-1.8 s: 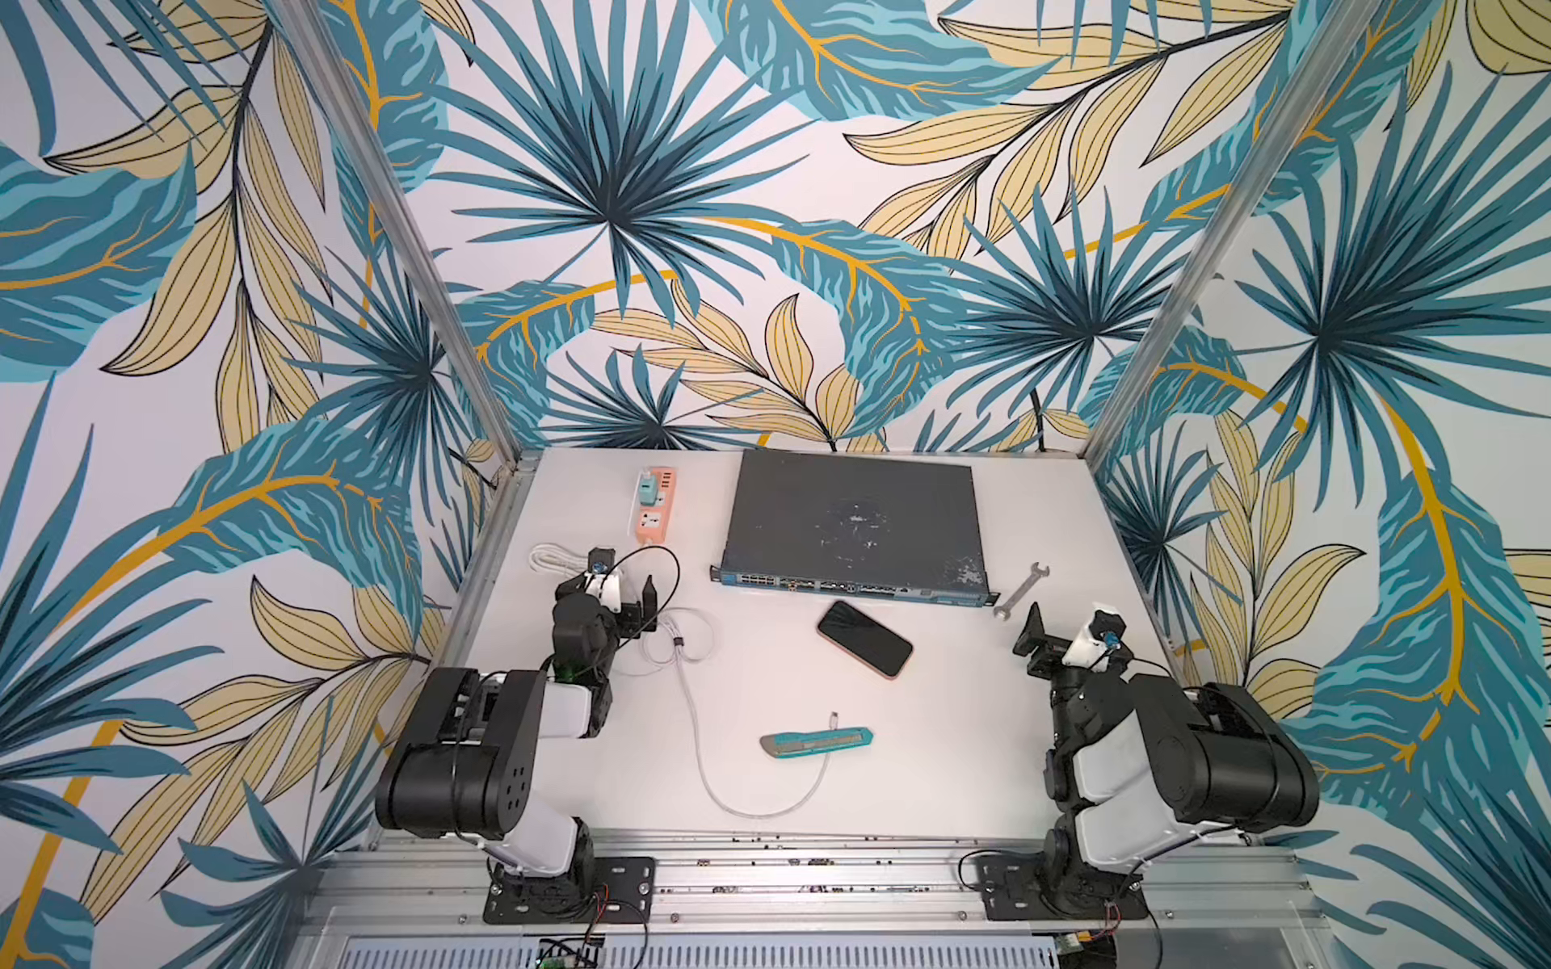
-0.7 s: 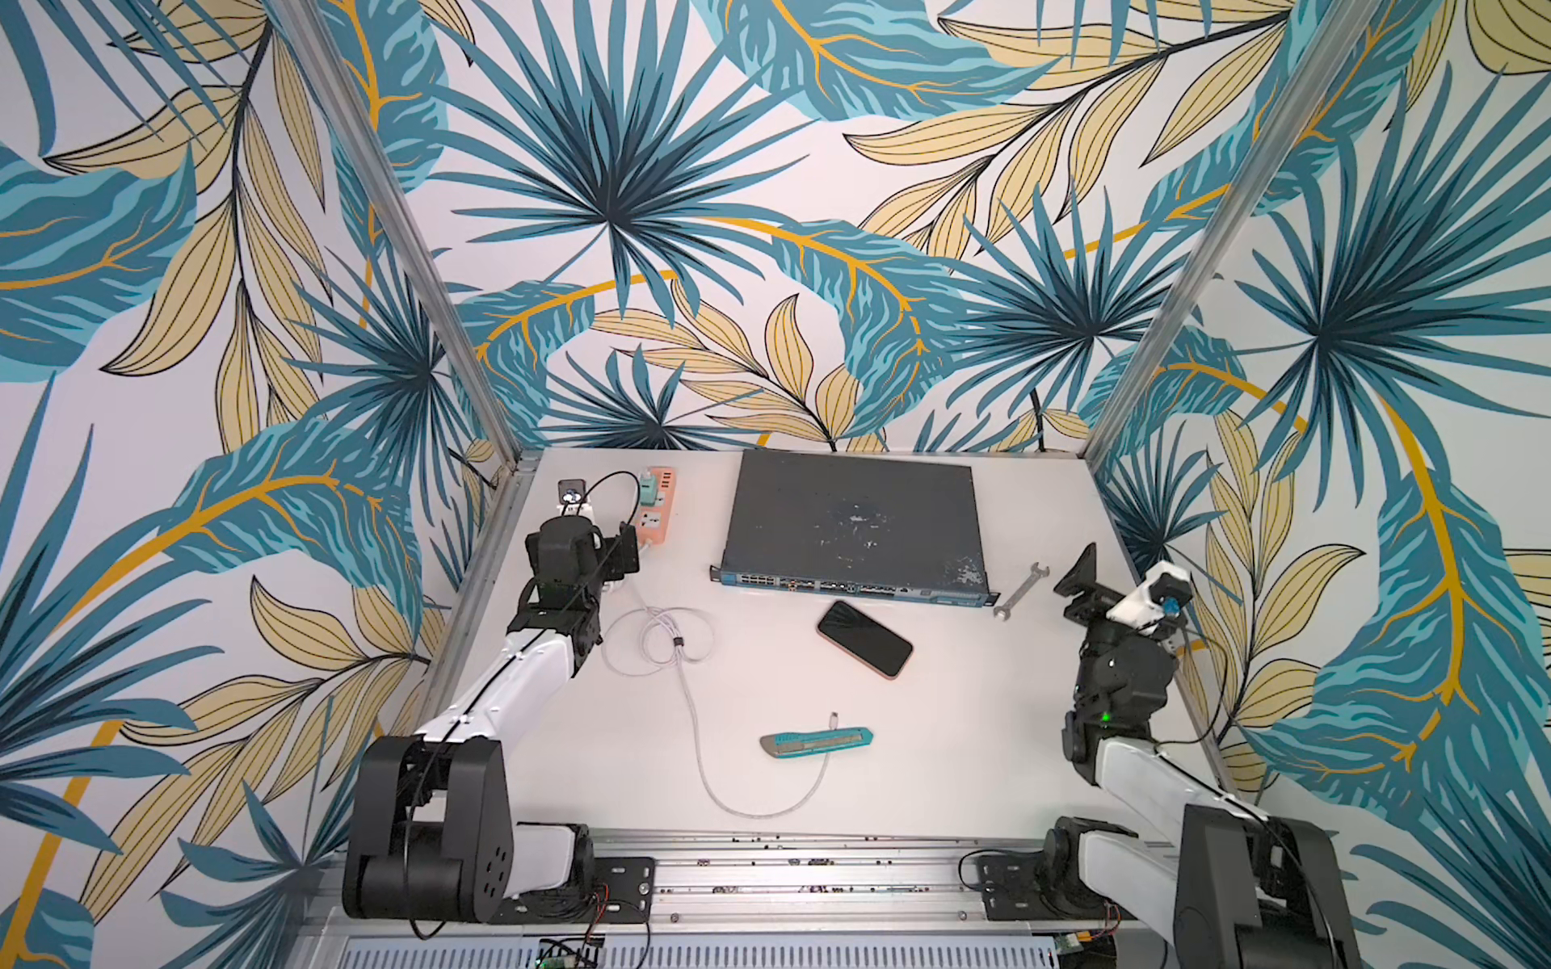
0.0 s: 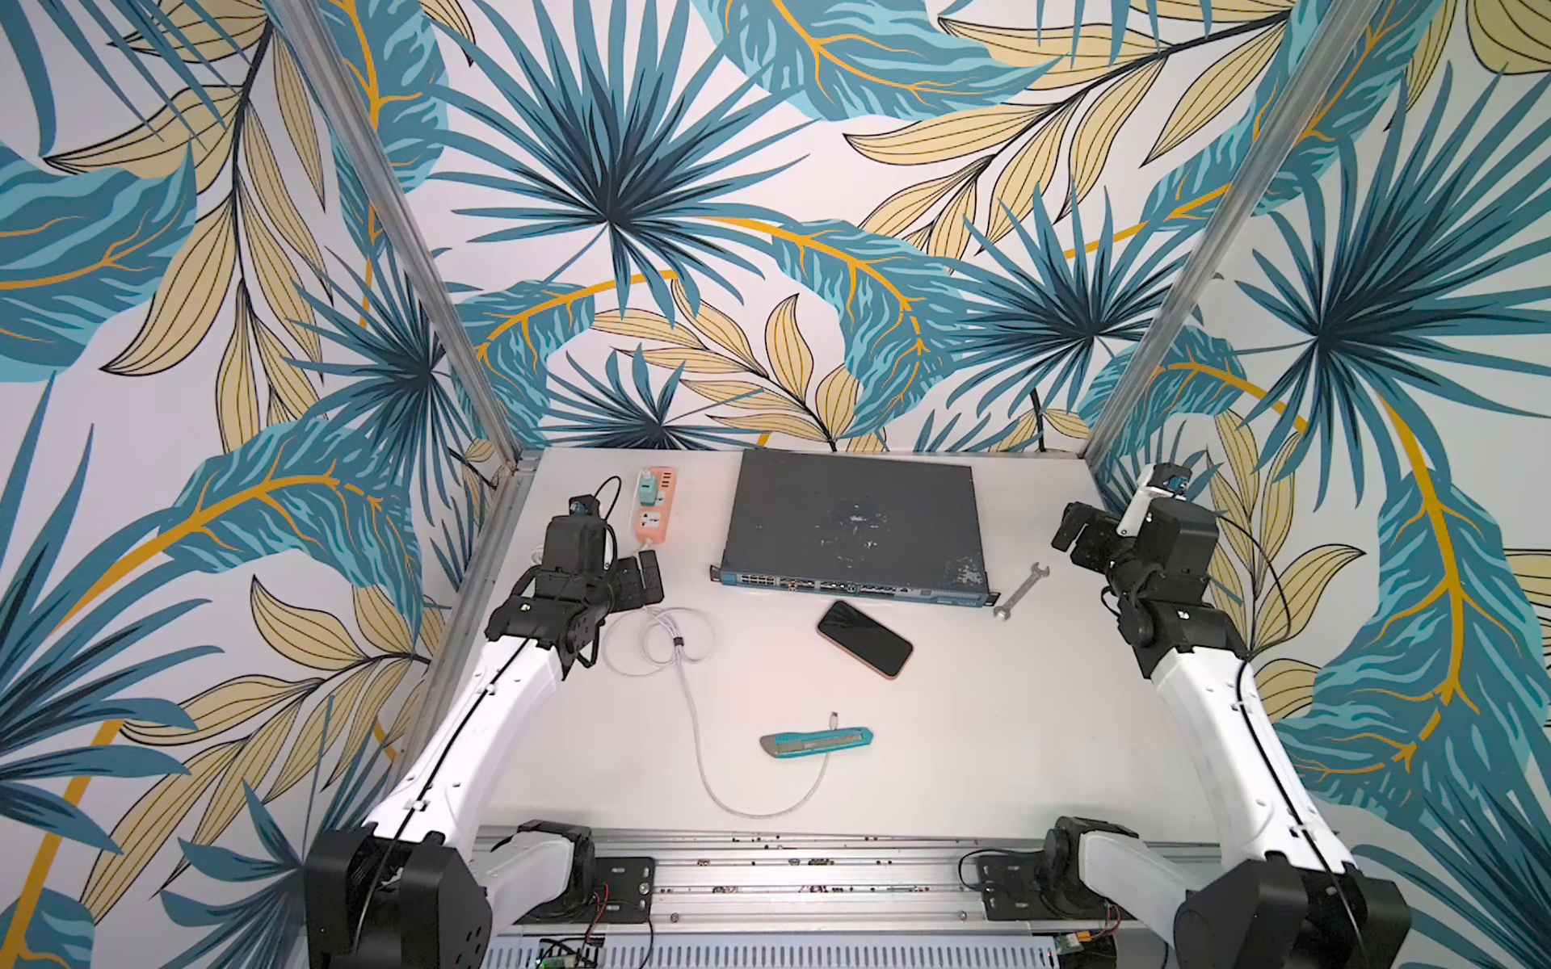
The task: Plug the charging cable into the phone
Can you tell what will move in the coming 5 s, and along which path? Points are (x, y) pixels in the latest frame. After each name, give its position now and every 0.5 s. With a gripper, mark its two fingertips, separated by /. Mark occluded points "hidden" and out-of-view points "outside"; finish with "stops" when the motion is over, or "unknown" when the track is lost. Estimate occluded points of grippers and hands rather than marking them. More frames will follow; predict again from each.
robot's left gripper: (591, 578)/(655, 567) (637, 590)/(701, 588) (671, 621)/(733, 620) (692, 627)/(752, 627) (703, 644)/(763, 643) (723, 652)/(783, 655) (738, 654)/(797, 659) (743, 665)/(803, 669) (724, 680)/(785, 680) (702, 690)/(765, 685) (684, 698)/(748, 690)
robot's right gripper: (1070, 508)/(1137, 531) (1003, 534)/(1057, 552) (936, 544)/(988, 553) (903, 567)/(955, 575) (898, 587)/(948, 593) (894, 604)/(944, 610) (883, 639)/(932, 642) (855, 696)/(900, 687) (829, 730)/(869, 702) (815, 748)/(849, 698) (801, 769)/(828, 711)

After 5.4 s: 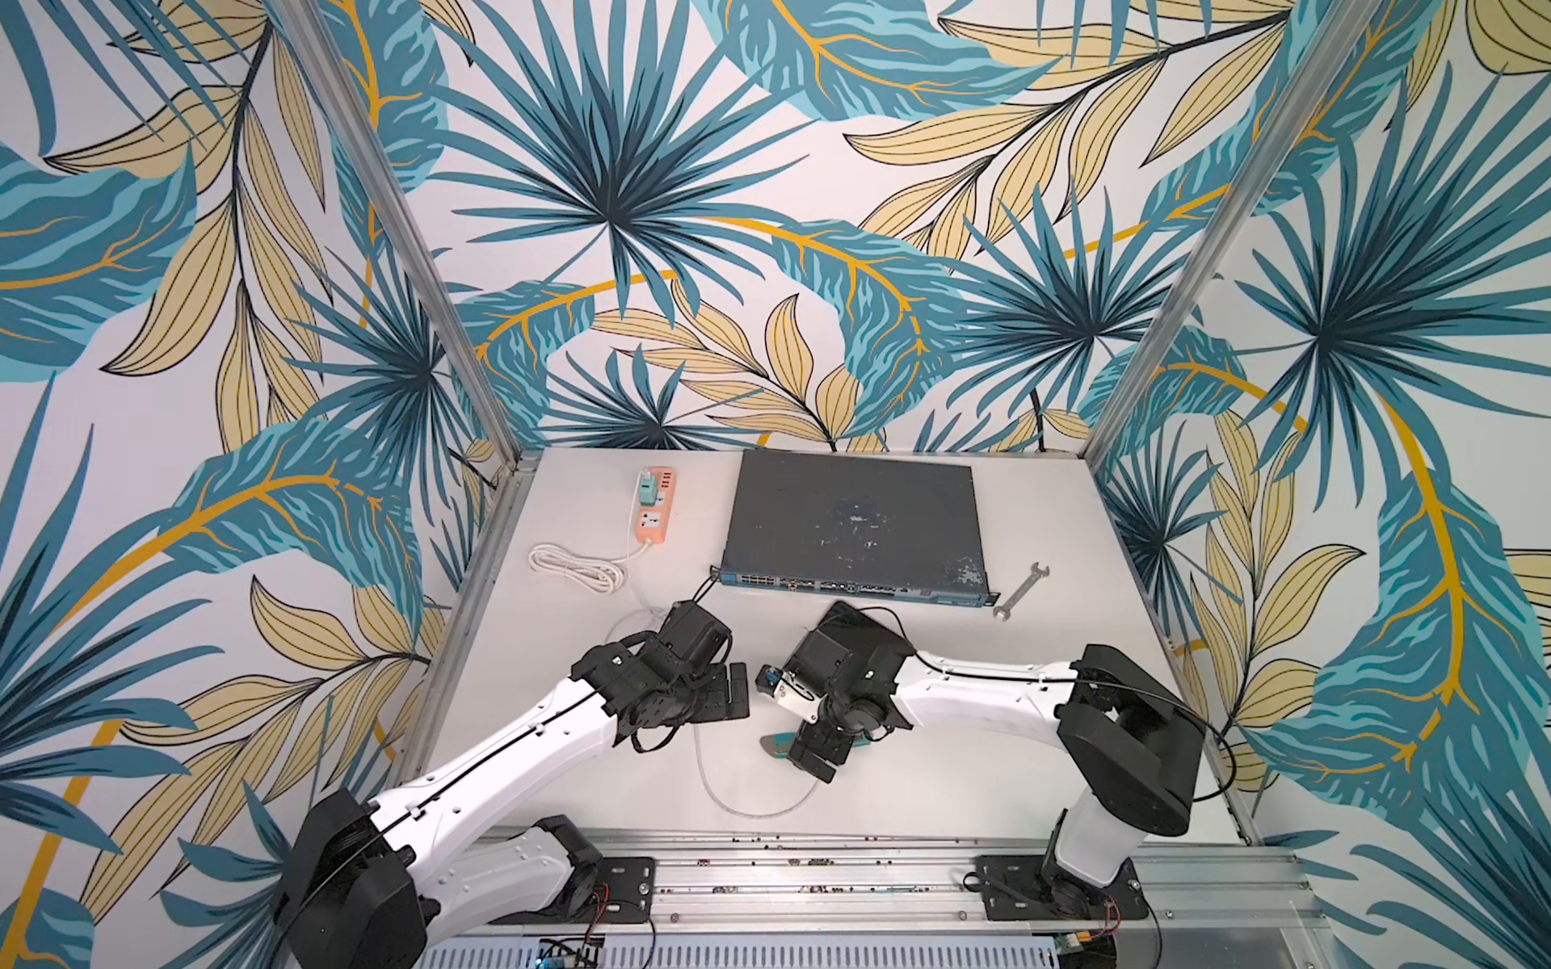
teal utility knife: (817, 741) (823, 732) (829, 722) (834, 696) (843, 652) (865, 613) (906, 586) (960, 572) (1000, 597) (1040, 623) (1053, 641)
robot's left gripper: (680, 702)/(745, 695) (666, 704)/(730, 693) (662, 703)/(727, 694) (664, 703)/(728, 693) (668, 706)/(731, 692) (673, 708)/(735, 692) (695, 695)/(754, 679) (714, 690)/(771, 674) (735, 670)/(790, 656) (750, 661)/(805, 650) (751, 661)/(806, 652)
robot's right gripper: (798, 765)/(824, 707) (790, 746)/(807, 705) (798, 722)/(807, 702) (800, 700)/(810, 681) (811, 642)/(826, 626) (842, 603)/(859, 592) (875, 564)/(895, 559) (954, 547)/(975, 551) (1012, 575)/(1031, 586) (1041, 593)/(1058, 607) (1060, 612)/(1075, 629)

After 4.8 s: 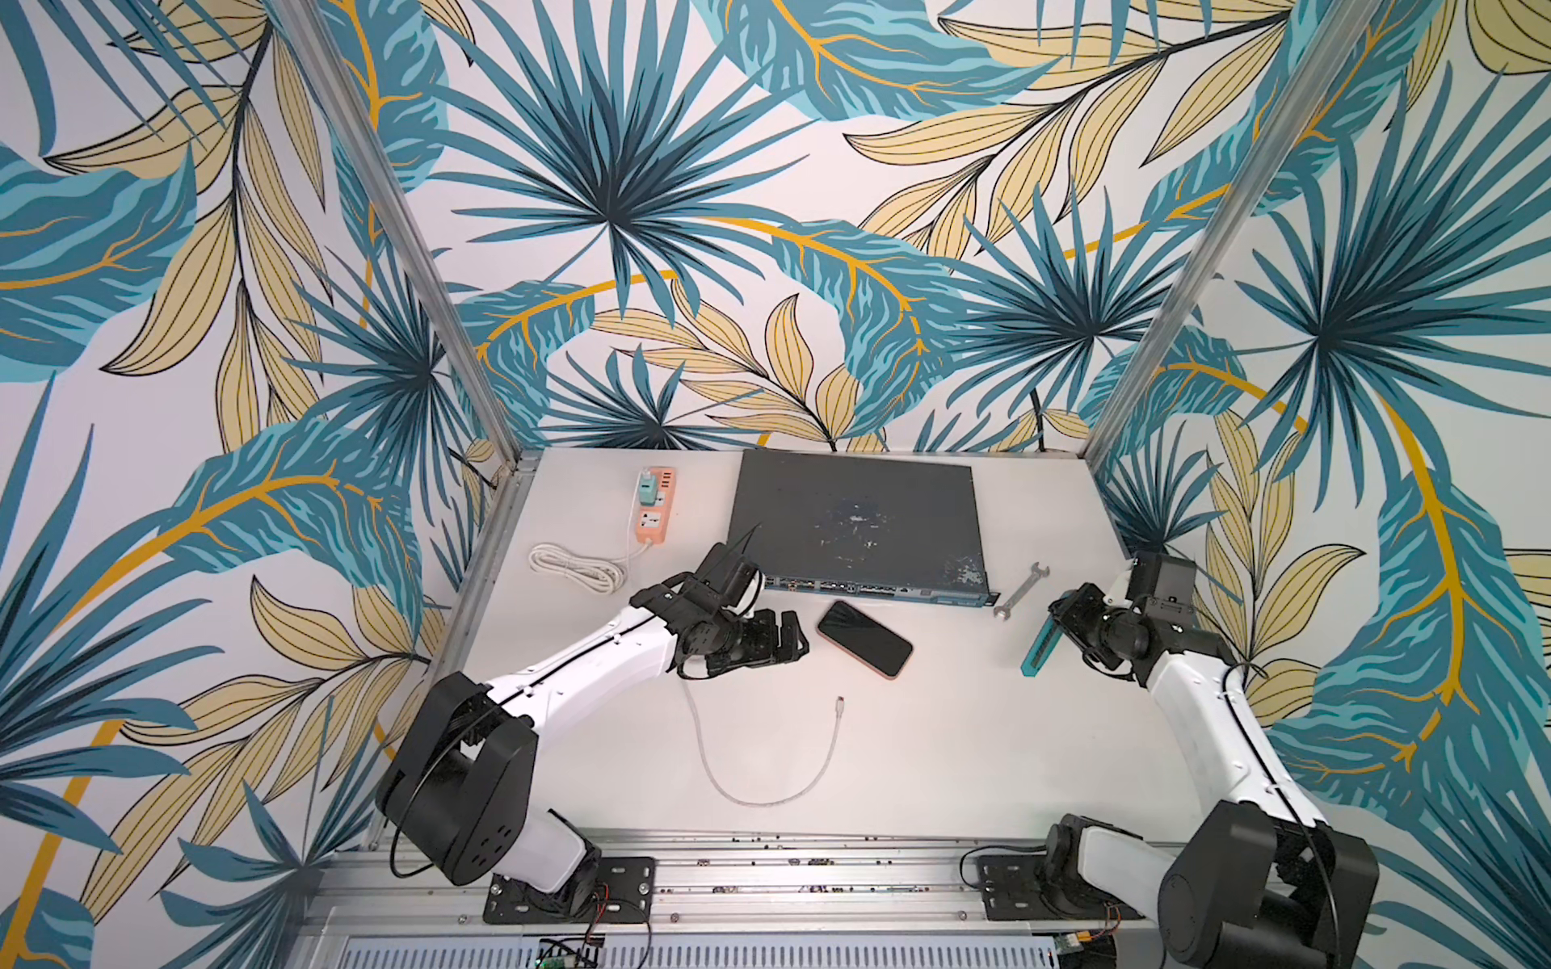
teal utility knife: (1047, 637) (1056, 650) (1054, 665) stops
robot's right gripper: (1052, 607)/(1068, 622) (1067, 620)/(1081, 638) (1063, 638)/(1075, 657) (1060, 644)/(1073, 663) (1057, 653)/(1069, 671) (1053, 653)/(1071, 680) (1050, 633)/(1085, 682) (1050, 636)/(1086, 685) (1050, 630)/(1087, 678) (1043, 618)/(1084, 662) (962, 594)/(1010, 617)

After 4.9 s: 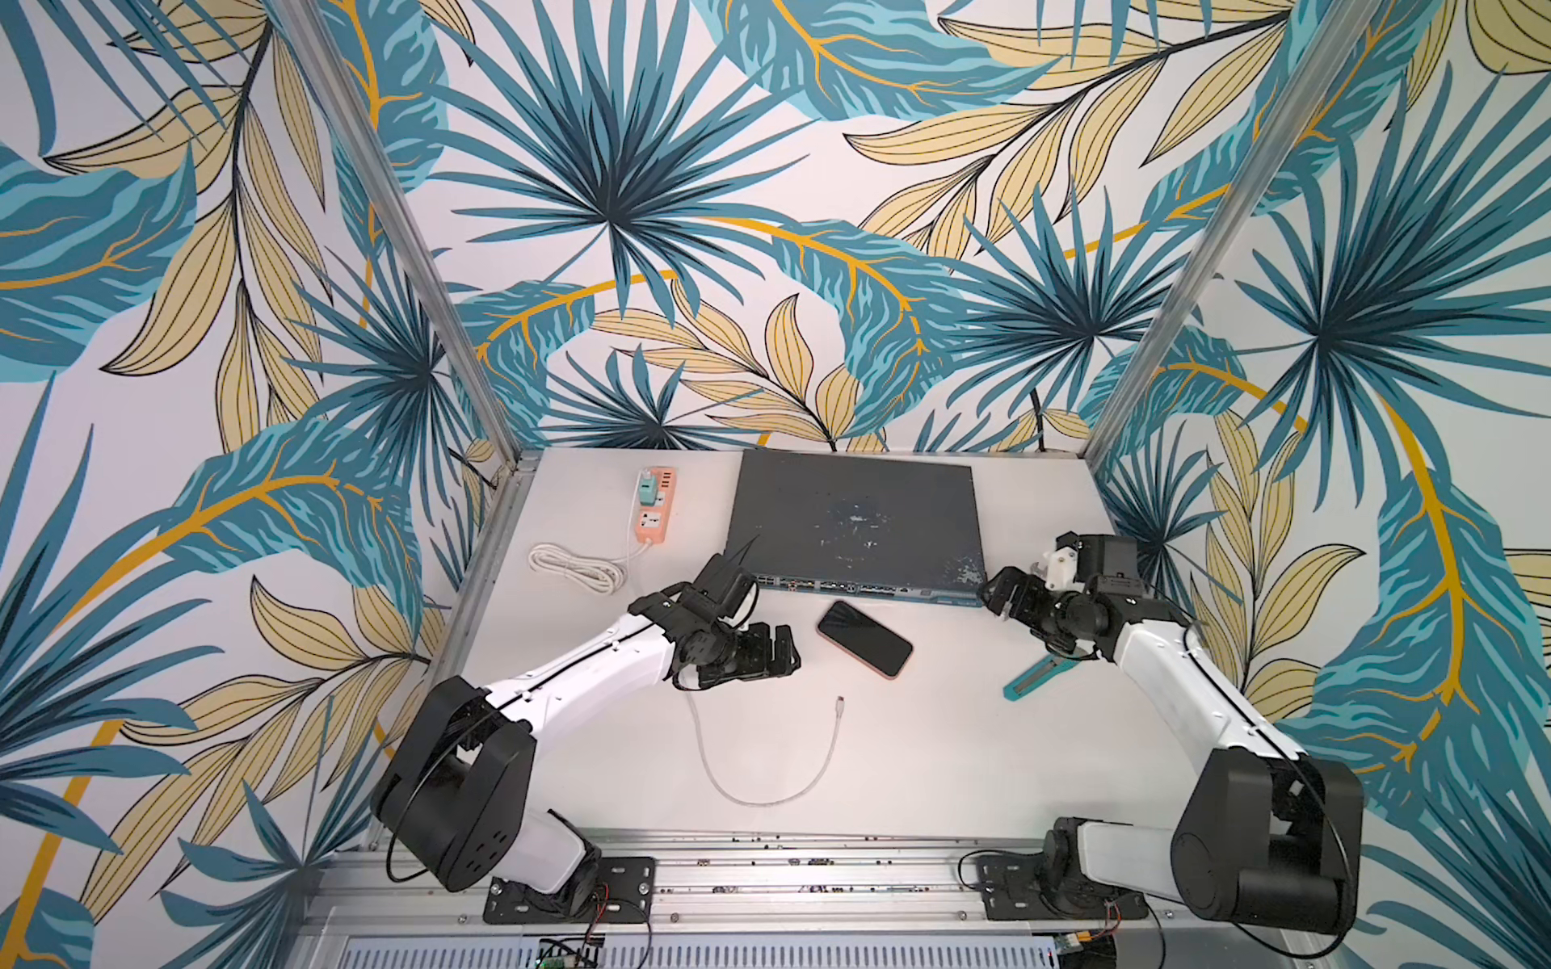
robot's left gripper: (743, 673)/(799, 664) (779, 692)/(831, 718) (799, 733)/(839, 760) (810, 751)/(842, 772) (821, 762)/(833, 770) (812, 744)/(813, 745) (813, 679)/(813, 680) (684, 657)/(751, 659) (632, 665)/(702, 662) (627, 675)/(697, 674) (655, 672)/(722, 668)
robot's right gripper: (980, 593)/(1027, 620) (952, 600)/(1000, 623) (955, 613)/(1003, 636) (956, 619)/(1004, 643) (956, 619)/(1004, 643) (952, 608)/(998, 633) (931, 594)/(969, 612) (846, 659)/(892, 662) (802, 698)/(837, 698) (808, 712)/(816, 712) (816, 679)/(818, 679)

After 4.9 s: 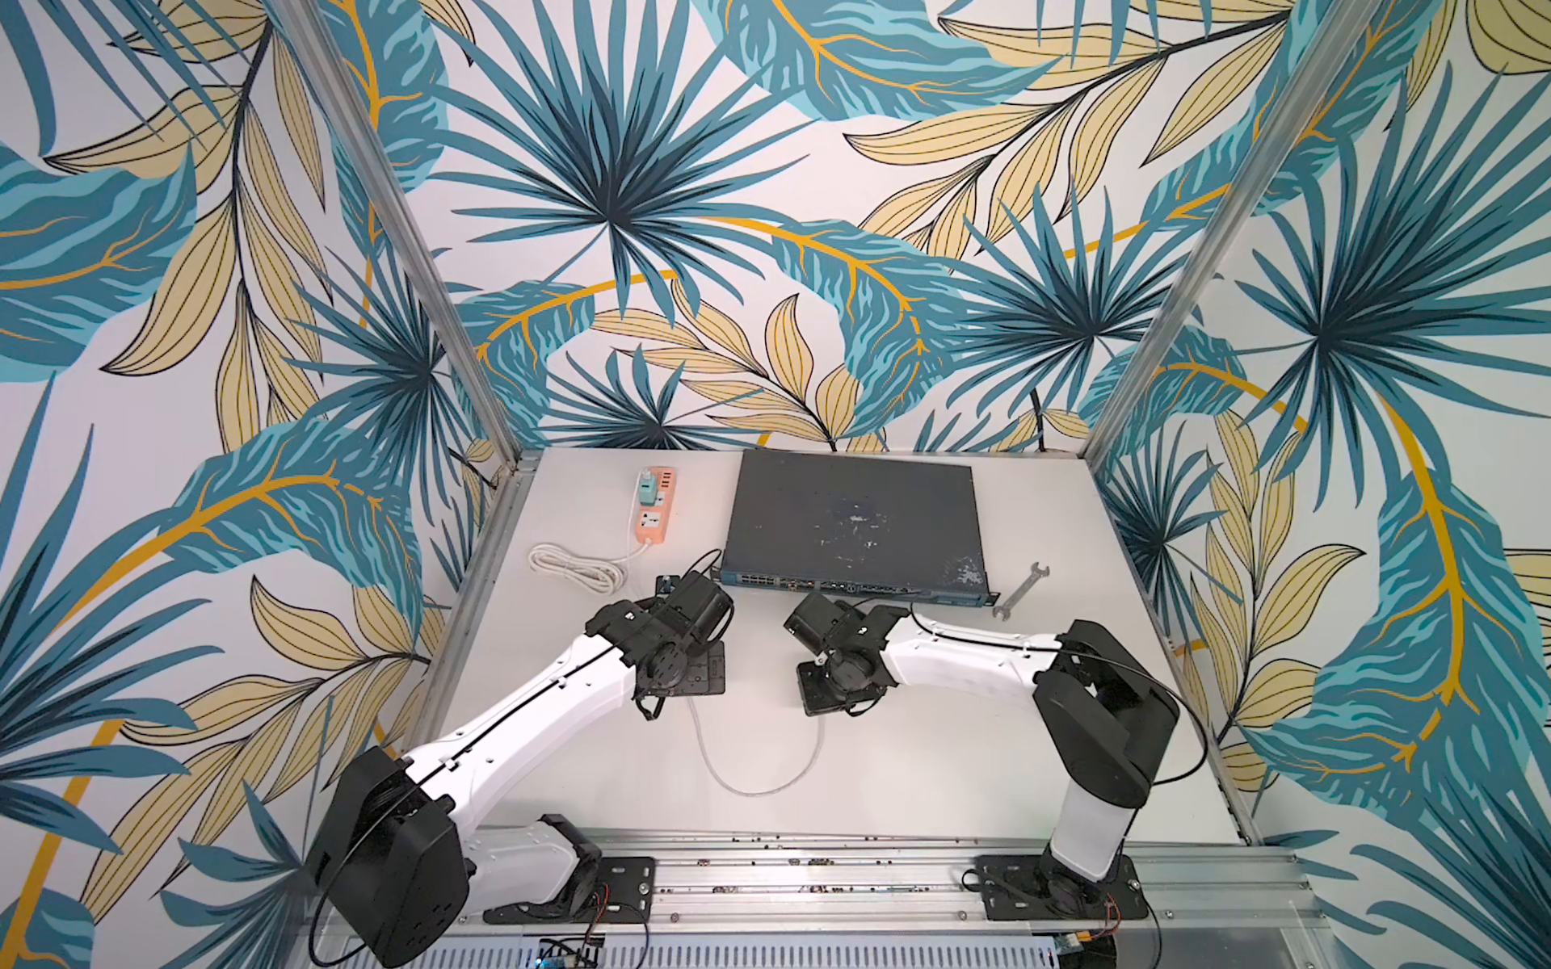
robot's left gripper: (639, 677)/(707, 673) (698, 660)/(756, 643) (670, 670)/(732, 651) (664, 676)/(727, 660) (657, 678)/(720, 662) (654, 683)/(717, 666) (687, 661)/(743, 638) (739, 635)/(774, 610) (757, 612)/(775, 596) (768, 597)/(770, 595) (766, 602)/(768, 601)
robot's right gripper: (818, 699)/(820, 699) (809, 632)/(814, 630) (809, 701)/(829, 698) (802, 722)/(821, 720) (812, 723)/(822, 722) (818, 721)/(821, 721) (817, 690)/(820, 690) (798, 662)/(800, 662) (786, 650)/(788, 650) (785, 656)/(787, 655) (771, 639)/(794, 632)

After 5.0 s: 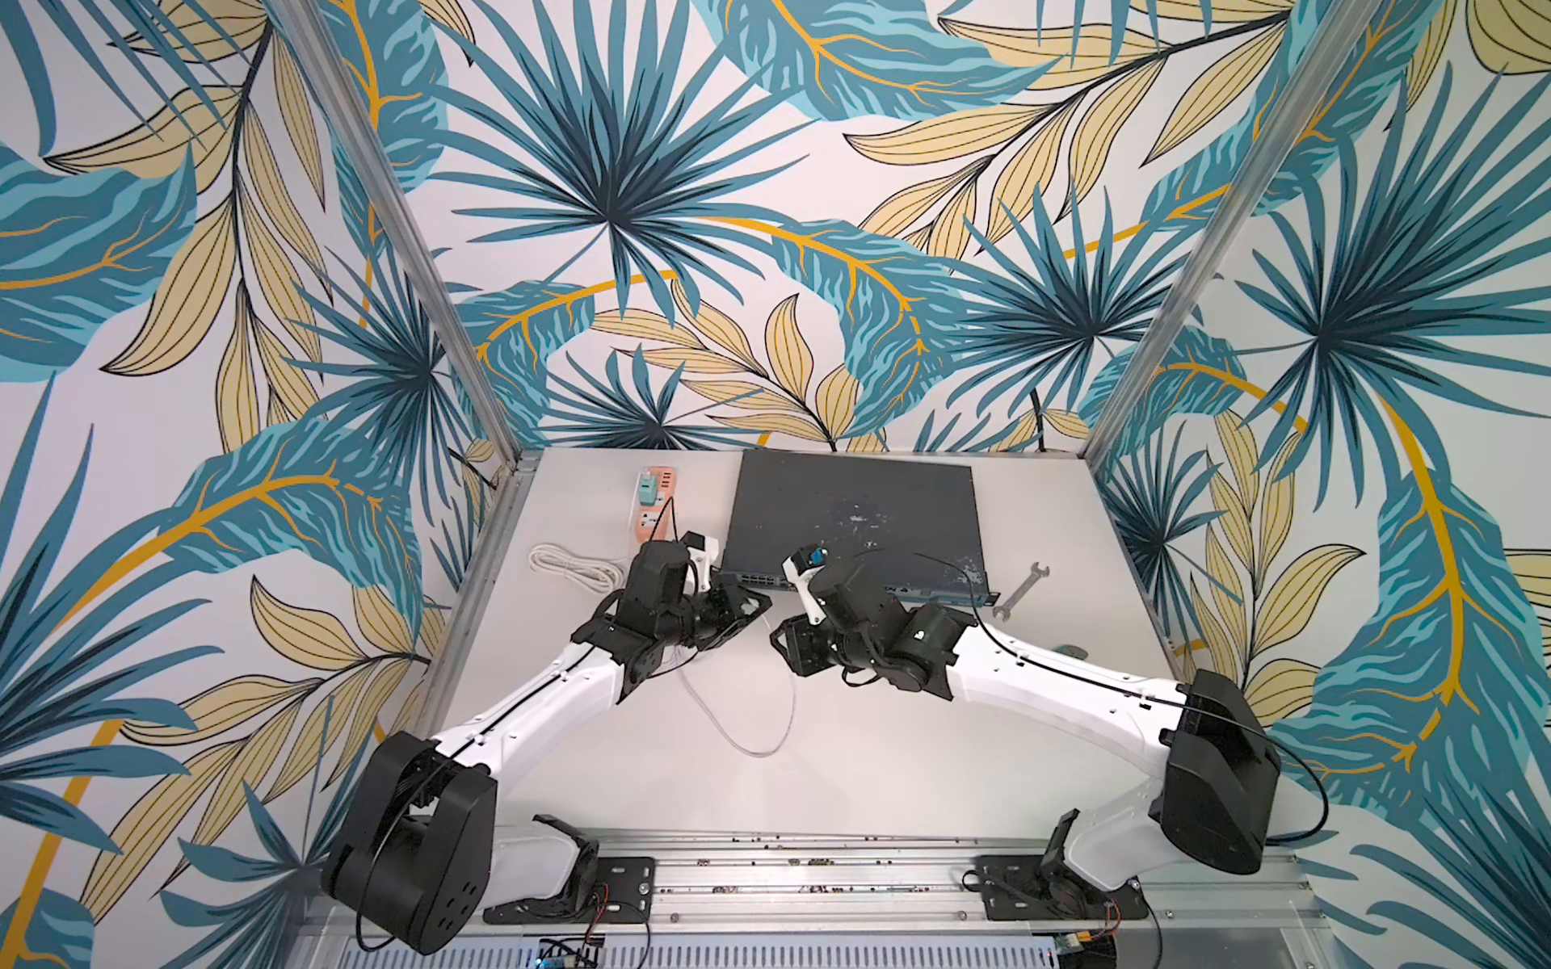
robot's left gripper: (766, 602)/(768, 601) (760, 607)/(773, 596) (759, 601)/(772, 588) (764, 593)/(766, 590) (764, 593)/(766, 591) (763, 595)/(766, 593) (763, 594)/(765, 592) (740, 602)/(784, 574) (796, 629)/(851, 606) (820, 651)/(872, 621) (835, 653)/(884, 621)
robot's right gripper: (771, 639)/(794, 632) (759, 627)/(761, 626) (762, 632)/(765, 631) (763, 636)/(765, 635) (757, 632)/(771, 627) (754, 617)/(765, 612) (755, 616)/(759, 614) (823, 640)/(827, 640) (867, 670)/(871, 671) stops

